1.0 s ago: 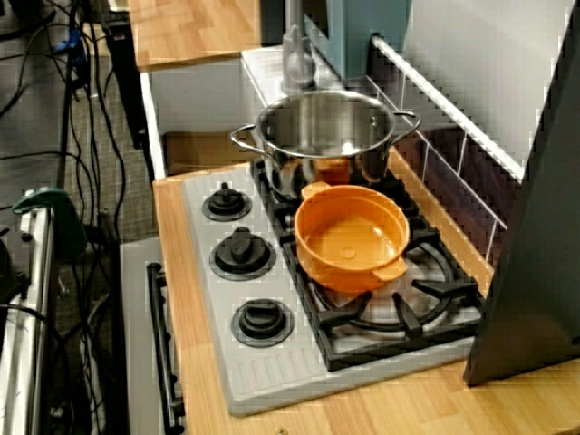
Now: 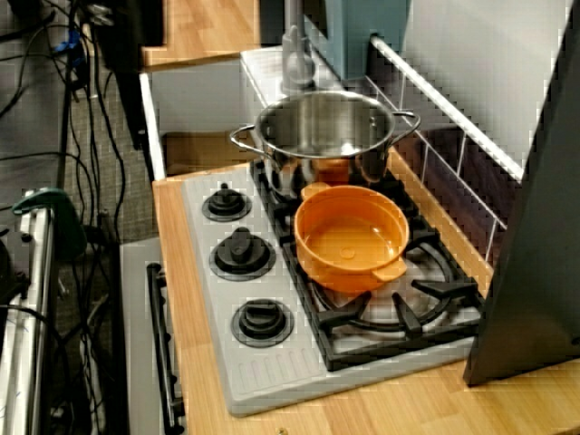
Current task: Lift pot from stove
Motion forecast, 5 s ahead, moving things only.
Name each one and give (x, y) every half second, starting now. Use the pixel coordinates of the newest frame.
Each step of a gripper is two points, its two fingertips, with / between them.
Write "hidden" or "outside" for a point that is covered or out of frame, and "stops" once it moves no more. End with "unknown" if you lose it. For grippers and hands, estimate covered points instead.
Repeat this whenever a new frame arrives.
orange pot: (352, 238) (352, 238) (352, 238) (352, 238) (352, 238) (352, 238) (352, 238) (343, 240) (327, 237) (311, 225) (297, 189)
black robot gripper: (127, 77)/(154, 45) (214, 160)/(251, 125) (275, 205)/(307, 162) (286, 230)/(318, 187) (297, 255)/(329, 213) (305, 278)/(336, 236) (299, 295)/(329, 253) (298, 294)/(318, 263) (293, 286)/(306, 262) (285, 275)/(294, 253) (271, 240)/(280, 218)

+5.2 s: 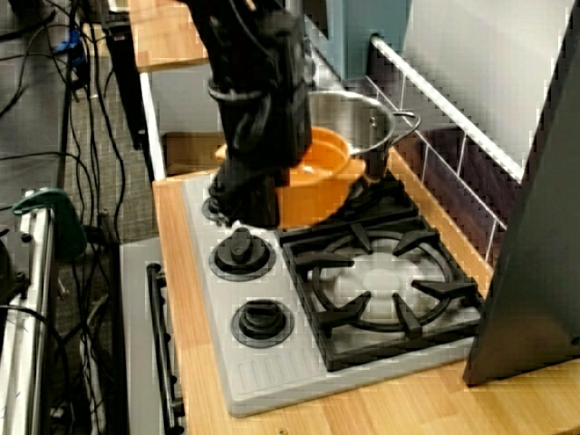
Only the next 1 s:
orange pot: (291, 175) (292, 135) (295, 92)
black robot gripper: (266, 227)/(275, 204) (268, 189)/(277, 165) (269, 145)/(278, 122)

